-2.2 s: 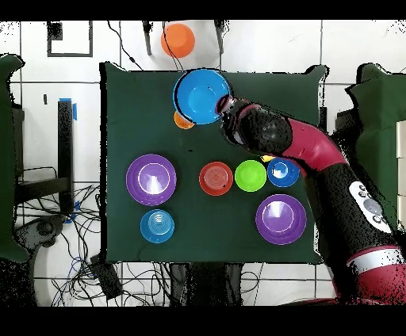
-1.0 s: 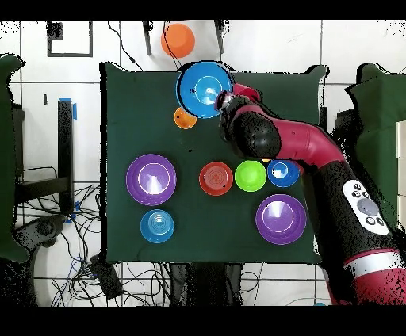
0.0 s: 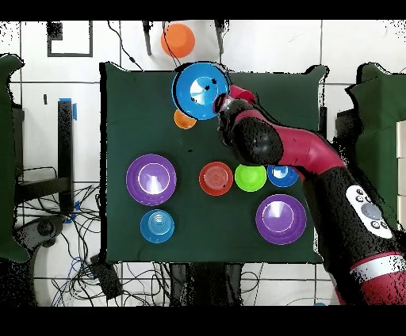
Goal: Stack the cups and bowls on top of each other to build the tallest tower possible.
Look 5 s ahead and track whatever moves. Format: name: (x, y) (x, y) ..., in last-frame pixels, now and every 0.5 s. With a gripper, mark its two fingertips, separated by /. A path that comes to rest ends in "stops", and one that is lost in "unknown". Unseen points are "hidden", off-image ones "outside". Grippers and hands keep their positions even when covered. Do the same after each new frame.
large blue bowl: (201, 91) (195, 90) (190, 88) (183, 86) (177, 89) (180, 95) (185, 102) (187, 106) (187, 109) (183, 120) (181, 112)
gripper: (229, 94)/(229, 94) (222, 93)/(222, 93) (217, 91)/(218, 91) (213, 88)/(213, 88) (204, 90)/(204, 90) (210, 96)/(210, 96) (214, 103)/(214, 103) (213, 107)/(213, 107) (215, 111)/(215, 111) (210, 122)/(210, 122) (205, 116)/(206, 116)

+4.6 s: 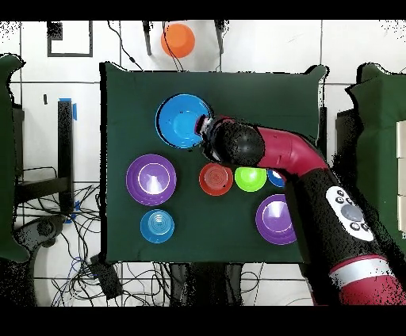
large blue bowl: (183, 121) (181, 110) (188, 88) (194, 78) (192, 78) (184, 79) (174, 86) (169, 93) (173, 96) (181, 98) (190, 100)
gripper: (209, 123)/(210, 123) (206, 114)/(206, 114) (216, 90)/(216, 90) (223, 81)/(224, 81) (220, 84)/(221, 84) (211, 82)/(211, 82) (200, 89)/(200, 89) (196, 96)/(196, 96) (199, 100)/(200, 100) (210, 102)/(210, 102) (216, 105)/(216, 105)

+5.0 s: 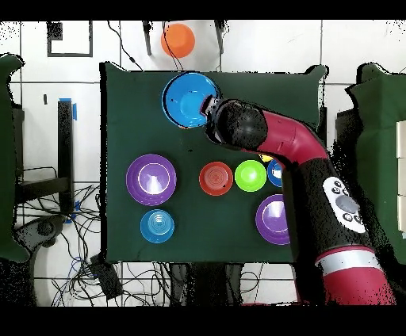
large blue bowl: (190, 100) (192, 99) (190, 102) (191, 104) (193, 106) (195, 99) (193, 97) (189, 97) (184, 99) stops
gripper: (217, 105)/(217, 105) (217, 104)/(218, 104) (216, 108)/(216, 108) (216, 109)/(216, 109) (218, 110)/(218, 111) (221, 104)/(221, 104) (219, 102)/(219, 102) (215, 103)/(215, 103) (208, 104)/(208, 104) stops

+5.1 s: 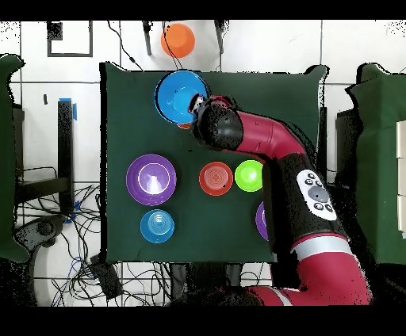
large blue bowl: (182, 98) (183, 86) (183, 85) (185, 86) (189, 92) (187, 99) (185, 107) (187, 117) (188, 122) stops
gripper: (207, 101)/(207, 101) (209, 90)/(209, 91) (209, 89)/(210, 89) (211, 90)/(211, 90) (216, 97)/(216, 97) (214, 102)/(214, 103) (211, 111)/(211, 111) (211, 121)/(211, 121) (214, 125)/(214, 126) (210, 125)/(210, 126) (210, 124)/(210, 125)

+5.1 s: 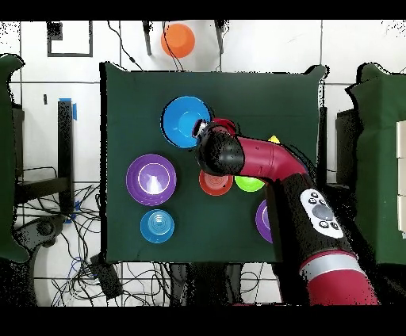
large blue bowl: (186, 122) (190, 118) (187, 113) (184, 111) (181, 110) (174, 110) (171, 111) (172, 111) (175, 111) (178, 109) (184, 108)
gripper: (211, 124)/(211, 124) (215, 121)/(215, 121) (211, 116)/(211, 116) (209, 114)/(209, 115) (206, 113)/(207, 113) (198, 114)/(198, 114) (195, 115)/(196, 115) (197, 115)/(197, 115) (199, 114)/(200, 114) (203, 113)/(203, 113) (209, 113)/(209, 113)

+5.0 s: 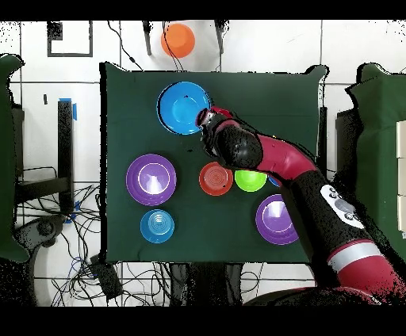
large blue bowl: (184, 108) (185, 110) (185, 110) (185, 111) (186, 113) (186, 115) (189, 115) (191, 115) (191, 116) (186, 116) (181, 117)
gripper: (209, 113)/(209, 113) (210, 114)/(210, 114) (210, 114)/(210, 114) (210, 114)/(210, 114) (212, 115)/(212, 115) (212, 117)/(212, 117) (213, 118)/(214, 118) (218, 119)/(218, 119) (216, 119)/(216, 119) (210, 118)/(210, 118) (206, 119)/(206, 119)

